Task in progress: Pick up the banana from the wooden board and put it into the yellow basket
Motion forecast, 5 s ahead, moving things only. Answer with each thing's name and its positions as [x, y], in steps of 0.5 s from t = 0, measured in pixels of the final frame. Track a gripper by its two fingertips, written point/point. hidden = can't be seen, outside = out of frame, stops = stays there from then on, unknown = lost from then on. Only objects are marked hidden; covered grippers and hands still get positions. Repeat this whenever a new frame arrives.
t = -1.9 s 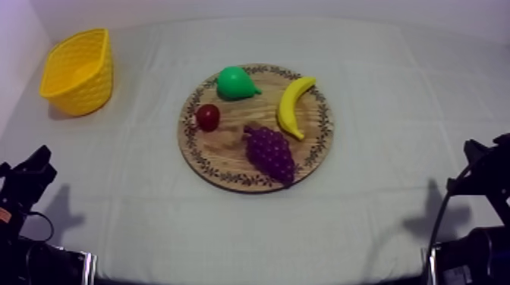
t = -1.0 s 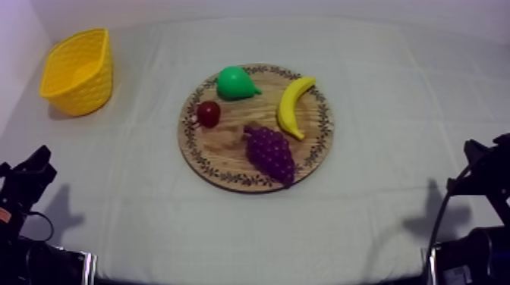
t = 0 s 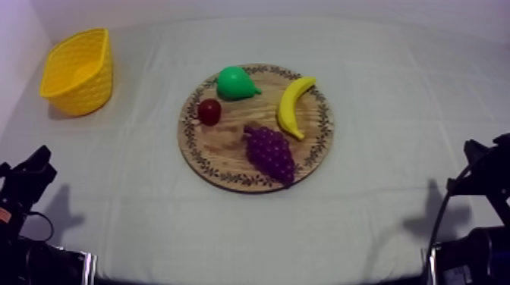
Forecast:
robot's left gripper: [47, 151]/[47, 151] [51, 147]/[51, 147] [53, 92]/[53, 92] [103, 14]/[103, 14] outside [272, 32]/[272, 32] [276, 55]/[284, 55] [258, 58]/[317, 61] [258, 79]/[311, 87] [267, 91]/[316, 99] [269, 102]/[308, 109]

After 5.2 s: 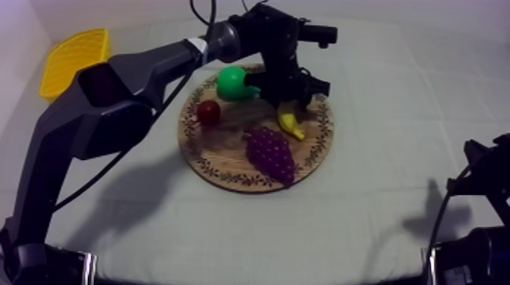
yellow banana: [291, 107] [243, 58] [196, 9] [111, 12] [58, 29] [66, 58] [73, 75] [77, 76] stops
robot's left gripper: [275, 104]/[302, 109] [264, 86]/[283, 88] [182, 4]/[204, 2] outside [48, 33]/[64, 28] [42, 48]/[72, 39] [27, 30]/[56, 17] [20, 34]/[27, 30] [25, 83]/[25, 83] [35, 137]/[35, 137] [50, 152]/[50, 152]

